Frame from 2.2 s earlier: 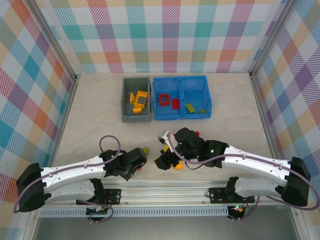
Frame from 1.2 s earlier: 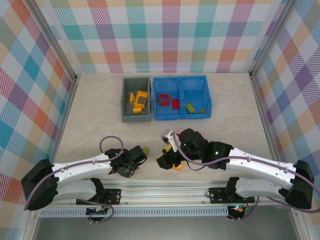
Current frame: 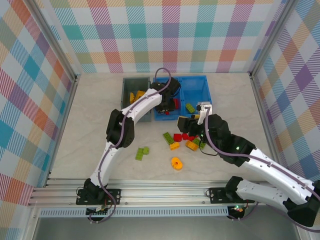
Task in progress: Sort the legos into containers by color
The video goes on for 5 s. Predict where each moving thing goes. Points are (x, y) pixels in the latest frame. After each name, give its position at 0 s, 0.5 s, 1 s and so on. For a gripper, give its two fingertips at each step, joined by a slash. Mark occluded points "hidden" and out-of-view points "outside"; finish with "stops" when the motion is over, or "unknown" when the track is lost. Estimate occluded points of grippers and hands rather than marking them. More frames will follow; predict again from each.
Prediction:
small green lego: (146, 151) (146, 151) (146, 151) (147, 151) (147, 151) hidden hidden (196, 111) stops
robot's left gripper: (163, 111)/(169, 110) (159, 103)/(169, 101) (109, 135)/(122, 131) (105, 149)/(117, 145) (109, 147)/(121, 144) (124, 143)/(135, 140) (162, 134)/(173, 134) (174, 127)/(186, 128) (168, 136)/(181, 135) (168, 170)/(182, 165) (173, 168)/(183, 162)
robot's right gripper: (180, 117)/(191, 116) (176, 125)/(187, 123) (144, 147)/(155, 146) (143, 151)/(151, 153) (146, 150)/(151, 151) (153, 145)/(157, 146) (196, 109)/(199, 111) (196, 108)/(200, 109) (191, 99)/(203, 101) (196, 122)/(208, 120) (195, 133)/(205, 132)

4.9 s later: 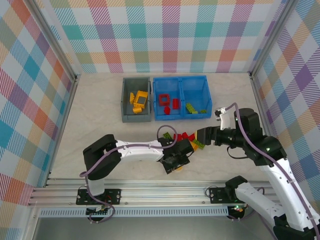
round yellow lego: (177, 163) (172, 158) hidden hidden (141, 109) stops
long red lego: (193, 136) (193, 136) hidden (193, 136) hidden hidden hidden (193, 136) (193, 136) (193, 135) (184, 130)
robot's left gripper: (172, 168)/(184, 162) (170, 160)/(175, 158) (130, 112)/(136, 109) (128, 106)/(135, 106) (126, 107)/(135, 107) (123, 96)/(133, 95) (131, 129)/(143, 127) (144, 143)/(155, 143) (148, 143)/(159, 142) (149, 142)/(160, 142) (140, 134)/(152, 133)
robot's right gripper: (196, 133)/(206, 131) (195, 133)/(205, 132) (165, 137)/(174, 133) (151, 135)/(161, 130) (151, 134)/(161, 130) (155, 132)/(166, 129) (174, 131)/(186, 131) (193, 127)/(203, 132) (193, 132)/(201, 137) (193, 132)/(196, 134) (181, 120)/(184, 121)

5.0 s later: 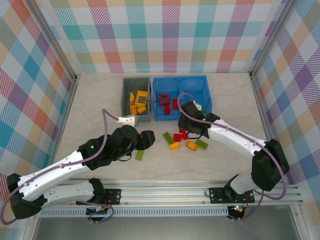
long red lego: (184, 130) hidden hidden (161, 109) stops
robot's left gripper: (141, 135)/(153, 134) (155, 123)/(168, 124) (161, 124)/(175, 125) (161, 143)/(176, 144) (165, 151)/(180, 149) (164, 149)/(177, 147) (166, 149)/(175, 147) (167, 147)/(182, 143) (166, 146)/(179, 142) (166, 146)/(174, 144) (152, 133)/(161, 129)
robot's right gripper: (183, 122)/(186, 123) (164, 107)/(167, 108) (159, 105)/(166, 107) (171, 97)/(183, 99) (201, 134)/(213, 134) (200, 141)/(212, 140) (199, 142)/(211, 141) (198, 142)/(209, 141) (197, 142)/(209, 141) (197, 143)/(208, 142) (191, 142)/(200, 139)

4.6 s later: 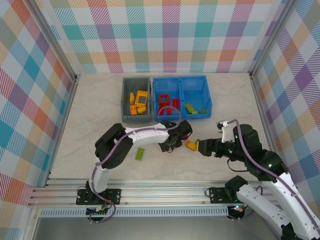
robot's left gripper: (166, 147)/(174, 144) (144, 124)/(152, 120) (130, 93)/(137, 89) (128, 88)/(135, 85) (128, 89)/(138, 85) (124, 81)/(136, 76) (93, 129)/(108, 124) (90, 143)/(105, 139) (91, 143)/(106, 139) (92, 150)/(105, 146) (120, 145)/(132, 141)
robot's right gripper: (197, 143)/(208, 142) (184, 143)/(193, 139) (162, 127)/(172, 123) (144, 118)/(154, 114) (145, 120)/(155, 115) (154, 129)/(165, 126) (133, 151)/(144, 151) (133, 153)/(145, 154) (135, 155)/(145, 156) (139, 155)/(144, 156) (165, 129)/(171, 130)

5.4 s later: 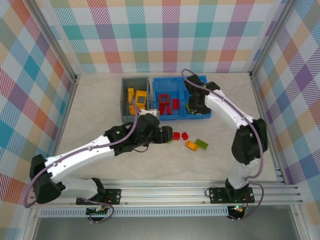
rectangular yellow lego: (191, 145) (191, 145) (191, 145) (191, 145) (191, 145) (191, 147) (185, 151) (142, 118) hidden hidden hidden
robot's left gripper: (156, 132)/(170, 132) (170, 131)/(184, 131) (176, 136)/(190, 136) (185, 147)/(195, 141) (186, 149)/(193, 141) (187, 149)/(192, 143) (182, 151)/(185, 147) (139, 117)/(144, 114) (129, 94)/(134, 94) (126, 93)/(130, 94) (125, 94)/(132, 95)
robot's right gripper: (196, 109)/(201, 110) (195, 108)/(203, 109) (195, 97)/(207, 98) (210, 119)/(224, 122) (213, 133)/(228, 134) (212, 134)/(226, 135) (211, 135)/(225, 136) (187, 139)/(197, 135) (166, 131)/(176, 127) stops

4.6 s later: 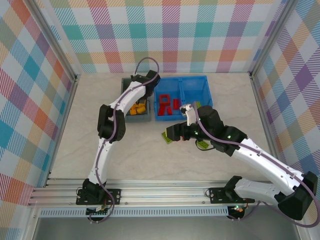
small red lego: hidden hidden hidden hidden hidden (186, 136) hidden hidden hidden (175, 95) (175, 95)
robot's left gripper: (126, 94)/(131, 94) (125, 94)/(132, 95) (120, 96)/(130, 94) (142, 144)/(152, 144) (153, 146)/(163, 148) (155, 147)/(166, 149) (151, 129)/(163, 129) (149, 121)/(161, 120) (157, 121)/(168, 120) (151, 132)/(162, 131) (167, 152)/(178, 154)
robot's right gripper: (166, 130)/(176, 127) (167, 131)/(177, 127) (174, 134)/(187, 132) (182, 138)/(192, 137) (182, 140)/(191, 138) (182, 136)/(186, 135) (175, 112)/(179, 112) (171, 96)/(174, 96) (167, 92)/(175, 91) (171, 87)/(182, 86) (194, 145)/(210, 143)

